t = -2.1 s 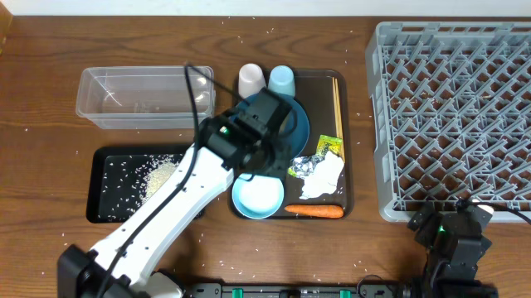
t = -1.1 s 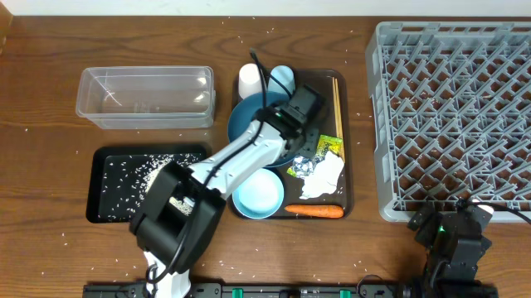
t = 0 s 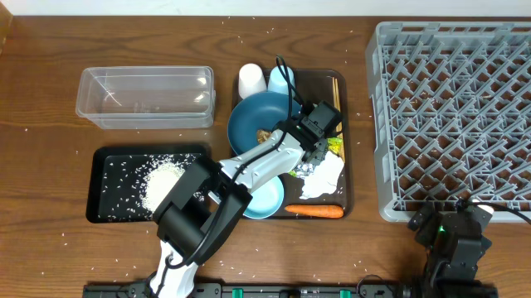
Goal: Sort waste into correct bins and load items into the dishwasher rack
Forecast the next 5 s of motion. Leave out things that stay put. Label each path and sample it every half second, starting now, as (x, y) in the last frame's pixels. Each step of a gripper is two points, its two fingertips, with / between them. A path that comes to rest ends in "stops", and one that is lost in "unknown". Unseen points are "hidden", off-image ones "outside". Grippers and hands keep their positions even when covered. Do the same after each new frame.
dark blue plate: (269, 129) (269, 129) (266, 129) (256, 126) (245, 124) (187, 151) (192, 147) (186, 160) (169, 165) (174, 165) (210, 146)
brown food scrap: (268, 137) (268, 137) (265, 138) hidden hidden hidden (184, 170) hidden hidden hidden hidden
left gripper: (299, 150)/(314, 162) (300, 151)/(312, 161) (302, 152)/(309, 159) (291, 152)/(298, 158) (280, 151)/(288, 156) (222, 149)/(231, 152) (209, 136)/(217, 132) (186, 144)/(193, 141) (156, 144)/(162, 139) (164, 149)/(171, 143) (216, 151)/(223, 150)

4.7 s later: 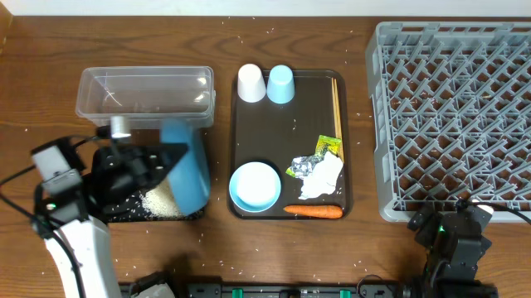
dark blue plate: (185, 166) (227, 132) (260, 122) (276, 127) (285, 130) stops
light blue cup: (280, 84) (280, 84) (280, 84) (287, 82) stops
left gripper: (180, 153)/(187, 147) (239, 150)/(247, 151) (290, 155)/(299, 159) (290, 155)/(299, 160) (294, 165)/(304, 174) (302, 188)/(316, 206) (310, 212)/(329, 238) (310, 205)/(322, 230) (310, 204)/(321, 227) (312, 206)/(318, 222) (312, 207)/(318, 220)

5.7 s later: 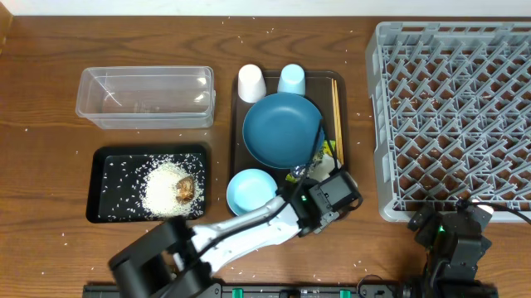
left gripper: (313, 207)/(319, 220) (310, 205)/(324, 228) (309, 205)/(319, 228) (309, 205)/(319, 228) (310, 208)/(317, 224) (310, 209)/(317, 223) (312, 209)/(318, 223) (292, 195)/(300, 208) (249, 182)/(258, 190) (177, 178)/(188, 173) (144, 180)/(155, 169)

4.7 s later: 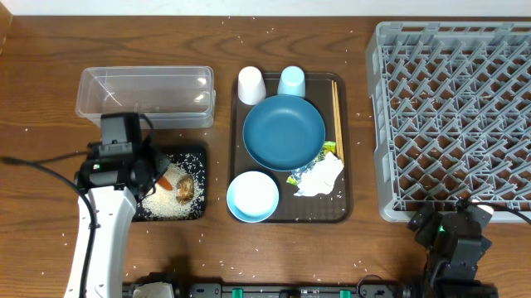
left gripper: (149, 176)/(160, 166) (145, 178)/(155, 168) (147, 176)/(157, 166) (145, 181)/(162, 167) (143, 186)/(167, 169) (195, 191)/(219, 187) (260, 195)/(282, 210) (297, 192)/(319, 214) (314, 184)/(338, 205) (314, 180)/(337, 204) (314, 183)/(333, 205)

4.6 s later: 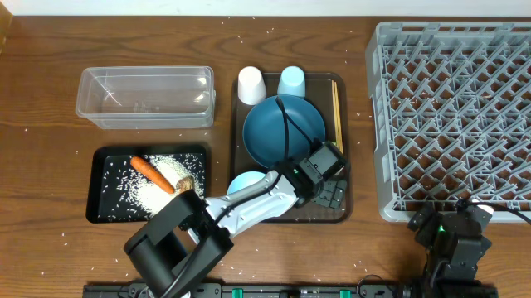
crumpled white napkin: (320, 175) hidden hidden hidden hidden hidden hidden (143, 110) stops
left gripper: (314, 180)/(337, 204) (314, 184)/(332, 205) (317, 188)/(328, 202) (319, 190)/(327, 199) (303, 169)/(311, 177) (241, 117)/(249, 122) (167, 98)/(175, 94) (150, 106)/(190, 92) (248, 142)/(275, 144) (307, 173)/(332, 189) (314, 175)/(337, 193)

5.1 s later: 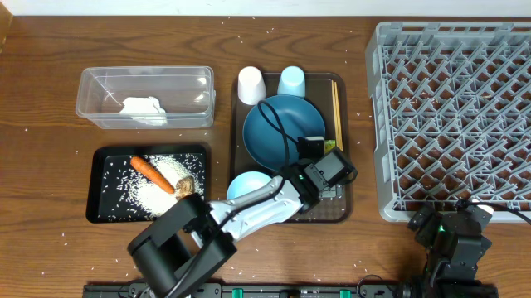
yellow-green foil wrapper: (316, 166) (317, 168) (318, 171) hidden (308, 127) (235, 85) hidden hidden (187, 94) (187, 94) hidden
left gripper: (314, 174)/(336, 192) (314, 176)/(330, 192) (319, 181)/(324, 188) (322, 189)/(328, 195) (305, 163)/(312, 168) (238, 117)/(246, 118) (183, 93)/(191, 90) (171, 100)/(187, 91) (167, 105)/(194, 92) (172, 105)/(200, 91) (190, 105)/(213, 95)

